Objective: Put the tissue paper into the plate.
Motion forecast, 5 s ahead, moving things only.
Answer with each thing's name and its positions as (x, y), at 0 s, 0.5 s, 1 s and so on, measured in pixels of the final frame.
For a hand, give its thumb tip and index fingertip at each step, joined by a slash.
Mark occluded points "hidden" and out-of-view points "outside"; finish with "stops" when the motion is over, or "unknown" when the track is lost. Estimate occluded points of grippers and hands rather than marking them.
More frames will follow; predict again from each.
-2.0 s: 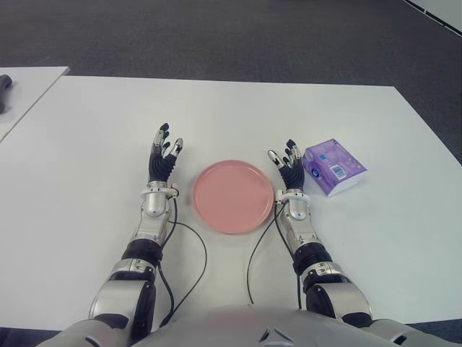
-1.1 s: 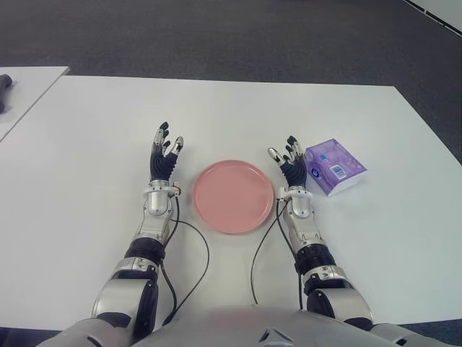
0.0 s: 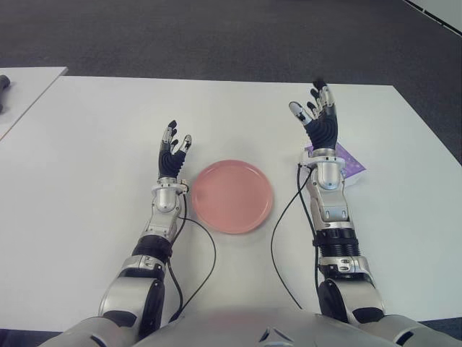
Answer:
right robot hand: (291, 103)/(318, 80) (298, 94)/(326, 61) (306, 86)/(331, 51) (306, 101)/(331, 70) (305, 119)/(329, 93) (307, 130)/(329, 103) (310, 138)/(332, 112) (308, 144)/(329, 118) (307, 152)/(327, 124) (302, 160)/(320, 134) (301, 163)/(318, 137)

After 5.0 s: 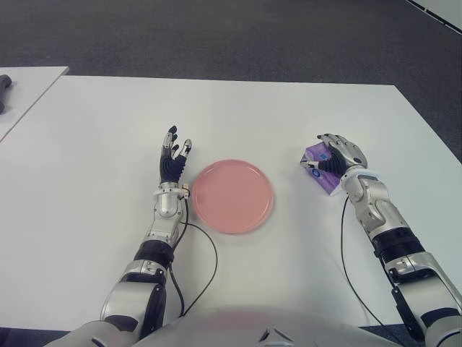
purple tissue pack: (334, 166) (333, 167) (333, 171) (333, 180) (338, 183) (340, 184) stops
right robot hand: (301, 163)/(318, 137) (301, 169)/(316, 142) (299, 175)/(313, 146) (299, 189)/(310, 156) (302, 196)/(315, 161) (302, 197)/(317, 160) (301, 196)/(317, 158) (300, 195)/(315, 158) (299, 194)/(315, 158) (301, 195)/(317, 160) (305, 189)/(329, 151)

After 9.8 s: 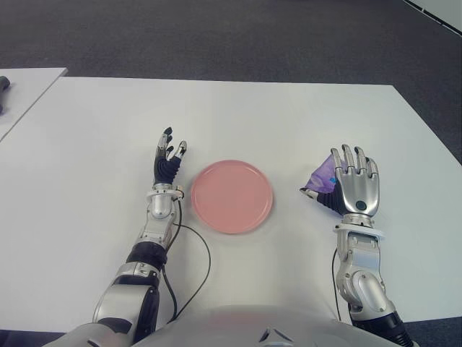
purple tissue pack: (341, 187) (341, 187) (341, 185) (352, 180) (358, 177) (365, 174) (365, 174) (360, 177) (348, 179) (346, 176) (344, 172)
right robot hand: (300, 189)/(333, 149) (300, 189)/(333, 149) (300, 189)/(332, 148) (321, 184)/(352, 155) (326, 180)/(359, 153) (331, 176)/(365, 151) (331, 176)/(365, 151) (328, 179)/(360, 154) (320, 181)/(346, 155) (319, 176)/(346, 152) (317, 171)/(345, 148)

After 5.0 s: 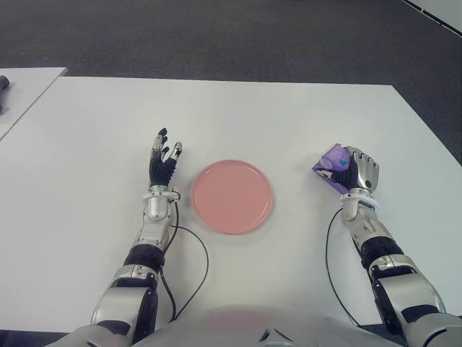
purple tissue pack: (344, 172) (344, 172) (337, 168) (321, 153) (301, 135) (267, 142) (237, 150) (226, 164) (221, 170) (226, 176) (237, 186)
right robot hand: (317, 171)/(345, 148) (317, 171)/(345, 148) (311, 167)/(341, 144) (293, 156)/(325, 125) (271, 143)/(302, 103) (240, 156)/(260, 113) (214, 171)/(223, 125) (208, 185)/(210, 142) (203, 191)/(204, 149) (208, 197)/(208, 154) (219, 206)/(216, 162)

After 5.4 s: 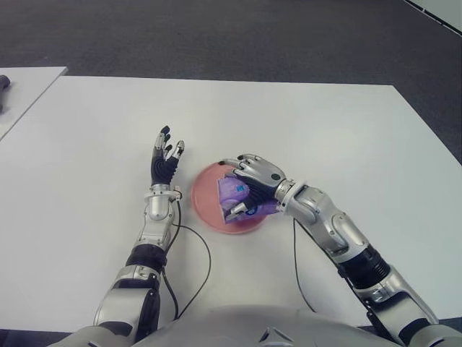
purple tissue pack: (248, 196) (251, 201) (253, 202) (254, 196) (254, 191) (253, 187) (246, 180) (239, 182) (236, 185) stops
right robot hand: (224, 217)/(219, 163) (231, 222)/(220, 166) (233, 222)/(222, 167) (234, 215)/(226, 160) (235, 207)/(230, 154) (235, 204)/(229, 154) (228, 197)/(225, 147) (221, 193)/(222, 143) (217, 193)/(219, 144) (221, 183)/(226, 134) (230, 165)/(239, 118)

